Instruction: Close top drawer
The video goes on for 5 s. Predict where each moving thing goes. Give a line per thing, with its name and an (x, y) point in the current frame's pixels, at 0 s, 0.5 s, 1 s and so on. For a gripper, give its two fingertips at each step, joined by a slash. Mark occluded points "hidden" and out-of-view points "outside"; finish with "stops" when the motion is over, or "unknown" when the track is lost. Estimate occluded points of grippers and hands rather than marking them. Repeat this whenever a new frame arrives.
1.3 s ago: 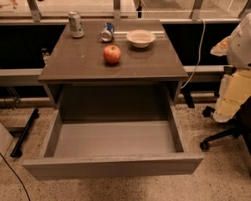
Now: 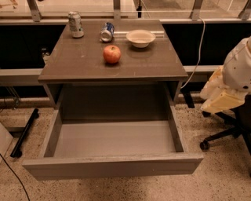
gray top drawer: (114, 128) (114, 128) (114, 128) (114, 128) (114, 128) (114, 128) (114, 128) (114, 127) (114, 124) (114, 121) (114, 117)
white gripper with yellow fingers: (201, 95)/(202, 109) (197, 112)/(198, 117) (193, 116)/(195, 121) (185, 133)/(187, 137) (178, 149)/(180, 153) (173, 161)/(175, 165) (170, 164)/(171, 168) (167, 164)/(168, 168) (165, 160)/(166, 163) (162, 157)/(163, 160) (159, 152)/(159, 155)

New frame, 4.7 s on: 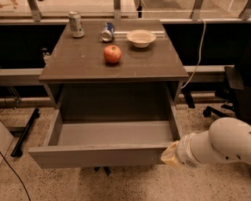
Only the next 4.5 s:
gray top drawer: (114, 120) (114, 115) (114, 108) (114, 108) (114, 106) (113, 102) (113, 98) (113, 95) (113, 92) (113, 88)
white gripper with yellow fingers: (162, 156)/(162, 159) (158, 151)/(157, 154) (153, 140)/(152, 143) (151, 139)/(151, 142) (148, 134)/(147, 137) (142, 127)/(141, 129) (138, 120)/(137, 123) (134, 115)/(132, 118) (131, 110)/(127, 117) (134, 103)/(124, 126)

